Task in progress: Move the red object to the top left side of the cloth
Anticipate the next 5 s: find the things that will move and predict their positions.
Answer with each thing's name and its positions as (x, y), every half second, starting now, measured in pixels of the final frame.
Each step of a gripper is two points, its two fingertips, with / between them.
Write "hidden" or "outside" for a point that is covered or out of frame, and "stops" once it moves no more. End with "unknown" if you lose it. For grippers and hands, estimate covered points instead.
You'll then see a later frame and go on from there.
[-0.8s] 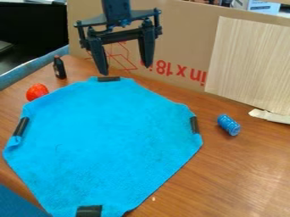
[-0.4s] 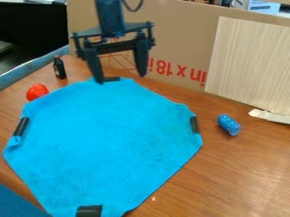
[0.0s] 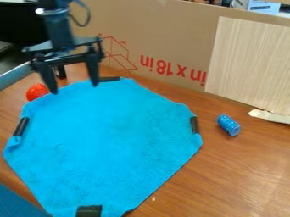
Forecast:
red toy strawberry: (37, 93) (37, 93) (37, 93) (37, 93) (38, 92) (37, 92) (30, 95) (33, 93) (42, 91) (59, 90) (76, 89)
black robot gripper: (55, 94)/(95, 87) (12, 95)/(49, 85) (7, 93)/(40, 83) (1, 92)/(31, 81) (6, 94)/(34, 81) (12, 98)/(41, 85) (17, 106)/(45, 94) (22, 104)/(47, 94) (33, 103)/(56, 92) (53, 101)/(73, 87) (73, 99)/(91, 83)

